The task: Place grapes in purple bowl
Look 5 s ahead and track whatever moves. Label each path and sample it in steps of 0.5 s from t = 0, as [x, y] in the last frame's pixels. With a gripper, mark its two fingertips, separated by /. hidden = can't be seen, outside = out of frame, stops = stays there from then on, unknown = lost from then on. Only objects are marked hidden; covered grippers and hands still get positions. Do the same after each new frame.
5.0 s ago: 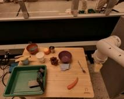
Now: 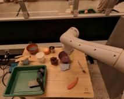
robot's right gripper: [71, 60]/[62, 50] [69, 60]/[59, 50] [68, 59]/[59, 50] [64, 59]/[55, 50] [63, 59]/[54, 50] [62, 59]/[53, 51] [61, 60]/[52, 52] [61, 61]/[52, 54] [61, 63]/[52, 56] [60, 62]/[53, 57] [59, 63]/[54, 58]

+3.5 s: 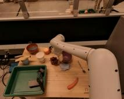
purple bowl: [66, 57] [66, 57] [66, 58] [67, 59] [68, 56] [69, 55] stops
robot's right gripper: [61, 61]/[52, 54] [61, 63]/[52, 56] [60, 62]/[53, 57] [59, 63]/[54, 58] [57, 59]/[56, 58] [59, 54]/[58, 53] [63, 52]/[62, 50] [65, 53]/[60, 49] [60, 55]/[49, 50] [60, 54]/[49, 52] [61, 56]/[49, 55]

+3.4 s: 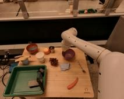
bunch of dark red grapes: [54, 62] [54, 62] [54, 62] [54, 62] [54, 62] [54, 62] [54, 62] [54, 62] [55, 62] [56, 63] [56, 61]
robot's right gripper: [65, 52]/[61, 49] [61, 55]/[51, 49] [60, 54]/[48, 52] [61, 55]/[49, 54] [60, 57]/[49, 57] [60, 58]/[48, 58] [60, 59]/[49, 59] [61, 61]/[49, 61] [60, 61]/[50, 62] [57, 62]/[54, 62] [55, 60]/[54, 60]

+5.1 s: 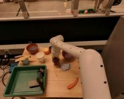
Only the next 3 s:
bunch of dark red grapes: [56, 61] [58, 58] [60, 56] [62, 54] [64, 53] [65, 52] [66, 52]
robot's right gripper: [55, 60]/[54, 60] [56, 57]/[55, 57] [58, 55]/[57, 55] [60, 53]/[60, 53] [63, 52]/[62, 52] [64, 51]/[63, 51] [65, 51]/[64, 51]

